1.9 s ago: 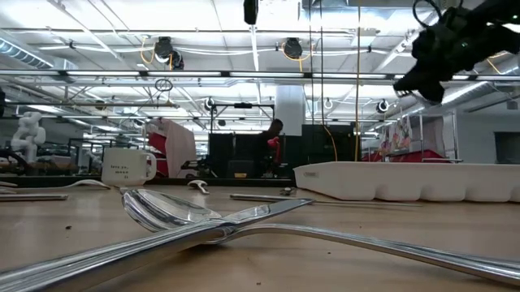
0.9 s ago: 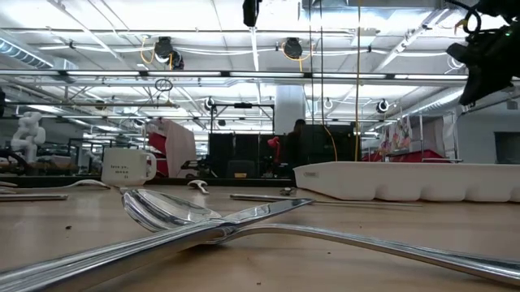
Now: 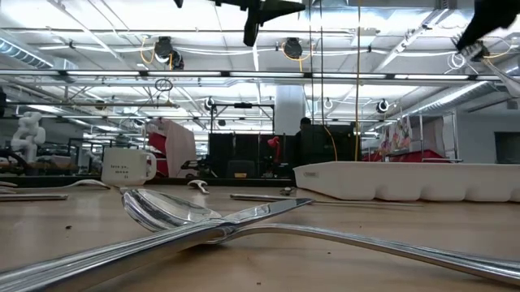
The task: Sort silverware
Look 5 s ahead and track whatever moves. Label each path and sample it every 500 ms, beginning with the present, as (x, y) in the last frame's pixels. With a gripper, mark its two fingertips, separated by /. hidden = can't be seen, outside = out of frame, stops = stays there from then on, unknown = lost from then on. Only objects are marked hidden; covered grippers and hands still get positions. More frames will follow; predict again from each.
silver fork: (492, 69) (459, 43) (460, 59) (453, 122) (453, 147) (455, 160) (455, 169) (455, 169) (455, 169) hidden hidden
robot's left gripper: (304, 5)/outside outside outside outside outside outside outside outside outside outside (267, 98)/(274, 92)
robot's right gripper: (455, 49)/(455, 49) (445, 11)/(445, 11) outside (414, 96)/(413, 96) (421, 125)/(421, 125) (426, 151)/(426, 151) (428, 158)/(428, 159) (427, 158)/(427, 159) (428, 158)/(427, 159) (417, 138)/(414, 142) outside/(383, 13)

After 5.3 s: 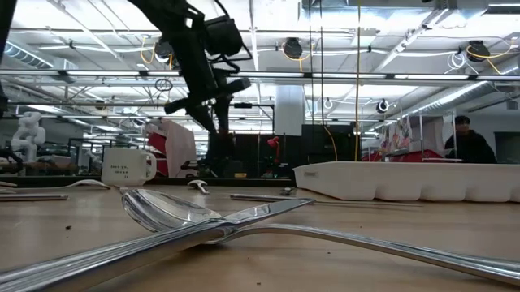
silver spoon: (313, 233) (313, 233) (313, 233) (313, 233) (313, 233) (313, 233) (313, 233) (313, 233) (313, 233) (313, 233) (325, 234)
robot's left gripper: (216, 137)/(226, 134) (187, 157)/(199, 157) (196, 193)/(209, 193) (201, 196)/(203, 196) (229, 170)/(229, 170) outside outside outside outside outside outside

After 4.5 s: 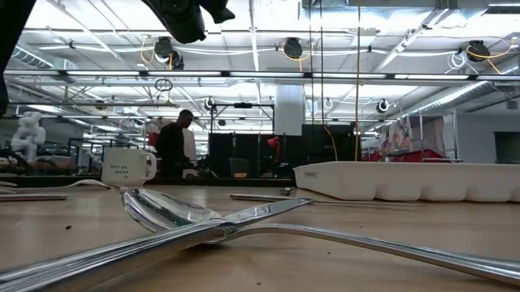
silver spoon: hidden hidden hidden hidden hidden (505, 235) (480, 198) (433, 104) (393, 11) (396, 5) hidden
silver spoon: (313, 233) (325, 234) (336, 236) (341, 237) stops
silver table knife: (151, 247) (157, 246) (162, 245) stops
robot's left gripper: outside outside (289, 22)/(289, 21) (263, 14)/(263, 14) outside outside outside outside outside outside outside
robot's right gripper: outside outside outside outside outside outside outside (384, 44)/(384, 44) (357, 10)/(357, 10) outside outside

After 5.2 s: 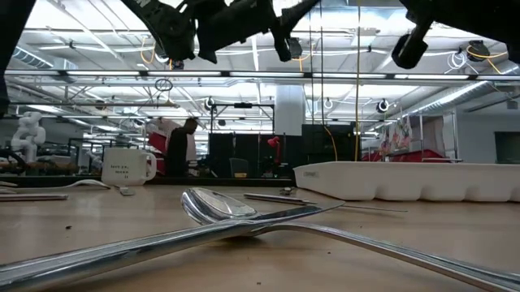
silver spoon: hidden hidden hidden hidden hidden hidden hidden (317, 35) (318, 63) (322, 80) (326, 86)
robot's left gripper: outside outside outside outside outside outside outside (322, 13)/(322, 12) (321, 60)/(321, 60) (320, 66)/(320, 66) (319, 68)/(319, 68)
robot's right gripper: outside outside outside outside outside outside outside (309, 15)/(305, 35) (317, 54)/(317, 69) (320, 61)/(321, 73) (320, 65)/(321, 74)

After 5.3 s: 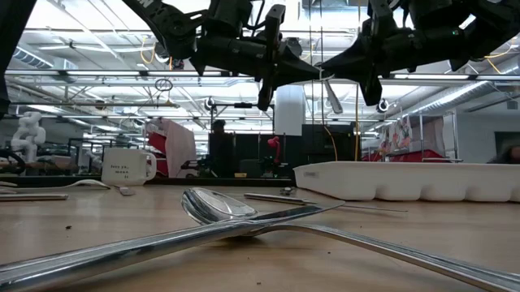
silver spoon: (329, 88) (362, 131) (409, 139) hidden hidden hidden hidden hidden hidden hidden hidden
robot's left gripper: (319, 69)/(319, 69) (316, 80)/(319, 67) (317, 77)/(320, 63) (318, 76)/(321, 62) (318, 76)/(321, 62) (318, 77)/(321, 62) (313, 91)/(317, 78) (202, 104)/(198, 90) (139, 149)/(144, 143) (26, 114)/(34, 116) outside
robot's right gripper: (320, 70)/(320, 71) (339, 110)/(339, 110) (382, 125)/(382, 125) (375, 145)/(375, 145) (375, 173)/(375, 173) (371, 166)/(373, 168) (362, 117)/(366, 122) (382, 57)/(382, 64) (367, 68)/(367, 74) (353, 81)/(352, 86) (344, 84)/(344, 89)

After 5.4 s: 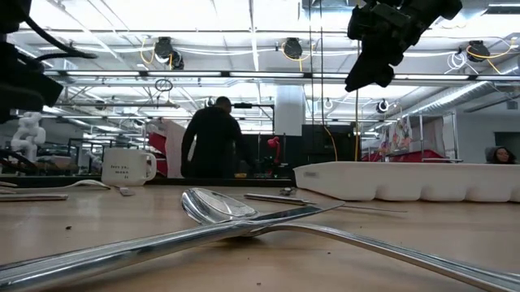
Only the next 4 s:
silver fork: hidden hidden hidden (112, 54) (234, 17) (263, 14) (260, 22) (258, 32) (256, 36)
robot's left gripper: outside outside outside (162, 41)/(162, 41) (250, 1)/(250, 1) (282, 14)/(282, 14) (283, 19)/(283, 18) (279, 33)/(279, 32) (279, 34)/(279, 33)
robot's right gripper: (344, 84)/(344, 89) (344, 83)/(344, 89) (339, 79)/(340, 85) (318, 52)/(320, 61) (300, 3)/(301, 16) outside/(296, 12) outside/(282, 11) (269, 1)/(264, 18) (260, 10)/(255, 23)

